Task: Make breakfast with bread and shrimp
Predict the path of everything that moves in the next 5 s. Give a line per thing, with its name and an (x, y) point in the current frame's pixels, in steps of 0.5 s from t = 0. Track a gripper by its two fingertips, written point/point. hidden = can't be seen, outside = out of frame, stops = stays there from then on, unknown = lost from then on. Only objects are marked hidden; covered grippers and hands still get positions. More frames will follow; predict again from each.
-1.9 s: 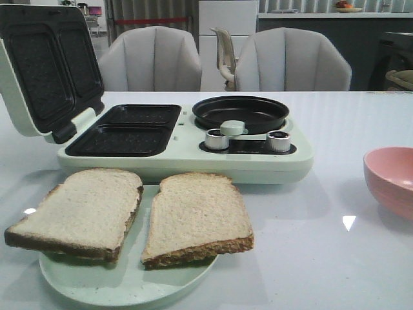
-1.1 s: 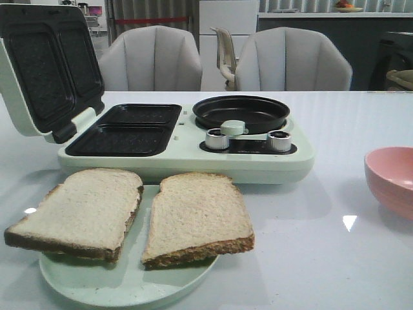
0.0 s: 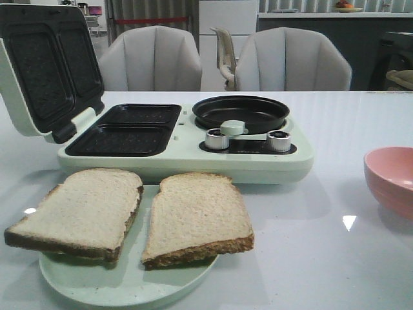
pale bread slice: (79, 214) (79, 214) (79, 214) (79, 214) (79, 214) (77, 210) (71, 200) (97, 167) (123, 134) (145, 107) (145, 107)
robot's left gripper: outside outside outside outside (45, 219)/(23, 277) (42, 220)/(32, 249) (18, 203)/(11, 224) (67, 15)/(68, 32) (125, 77)/(126, 87) (110, 41)/(122, 75) outside

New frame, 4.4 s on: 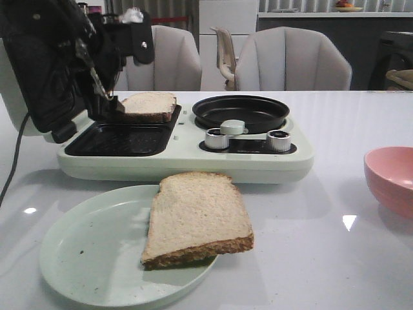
tan bread slice: (197, 219) (197, 219) (197, 219) (197, 219) (195, 220) (192, 168) (174, 94) (125, 83) (118, 122) (124, 129) (124, 129)
robot's left gripper: (119, 63)/(124, 96) outside outside stops
robot's right gripper: outside outside outside (252, 202)/(295, 225) (212, 221)/(233, 232) (212, 176)/(229, 185) (180, 63)/(197, 77) (128, 67)/(142, 78) (120, 101)/(143, 117) (149, 67)/(177, 78) (306, 27)/(337, 26)

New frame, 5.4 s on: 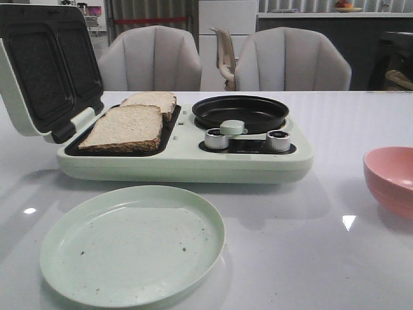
mint green sandwich maker lid: (49, 71) (49, 71) (49, 71) (49, 71) (49, 71) (51, 70) (90, 74) (114, 104) (125, 116) stops
robot's left gripper: outside outside outside outside outside outside/(4, 22) (33, 7)/(38, 3) outside outside outside outside

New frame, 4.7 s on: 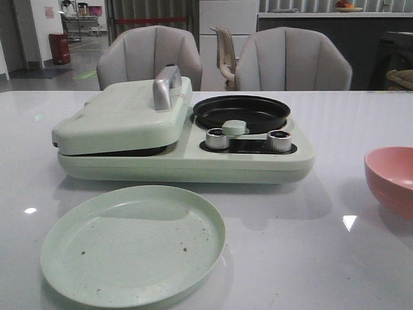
pink bowl: (408, 182) (408, 182) (403, 168) (377, 106) (351, 43) (297, 10) (266, 3) (265, 0) (290, 15) (372, 64) (397, 141)
shrimp: hidden hidden hidden hidden (330, 44) (294, 34) (243, 84) (219, 121) stops
shrimp: hidden hidden hidden hidden (349, 30) (299, 20) (256, 22) (248, 48) (246, 122) stops
robot's right gripper: outside outside outside outside (401, 14)/outside outside outside outside outside outside outside

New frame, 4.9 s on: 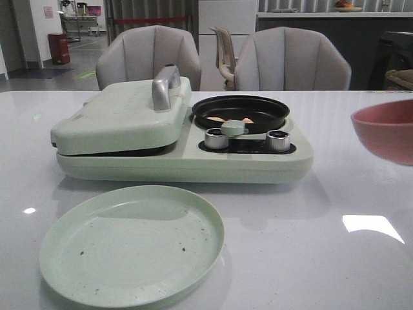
pink bowl: (398, 132) (393, 164) (389, 184) stops

